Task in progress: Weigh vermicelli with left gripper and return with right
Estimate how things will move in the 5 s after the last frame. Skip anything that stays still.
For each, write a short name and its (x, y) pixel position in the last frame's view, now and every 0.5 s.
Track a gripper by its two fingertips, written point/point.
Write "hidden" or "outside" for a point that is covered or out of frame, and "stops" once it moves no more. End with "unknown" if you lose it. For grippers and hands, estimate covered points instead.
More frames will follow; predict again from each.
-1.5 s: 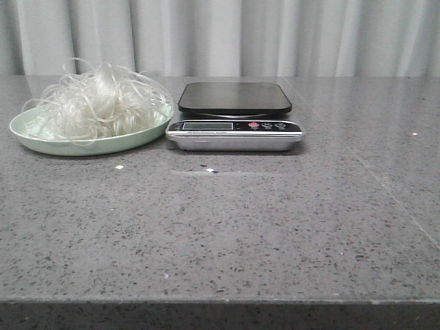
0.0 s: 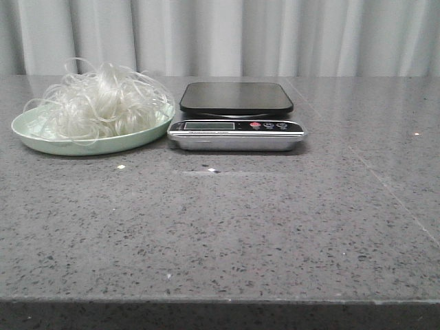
white vermicelli bundle: (103, 105) (103, 105) (103, 105) (103, 107) (117, 79) (161, 45) (218, 66) (241, 74) stops
left gripper: outside outside outside (57, 51)/(121, 49) (102, 63)/(145, 65) (151, 25)/(171, 24) (197, 40)/(233, 37) outside outside outside outside

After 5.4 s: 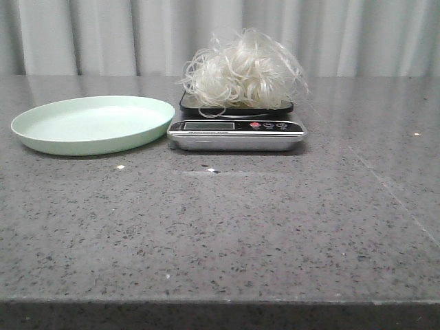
white vermicelli bundle: (242, 73) (242, 73) (242, 73) (242, 73) (205, 37) (164, 54) (121, 87) (96, 107) stops

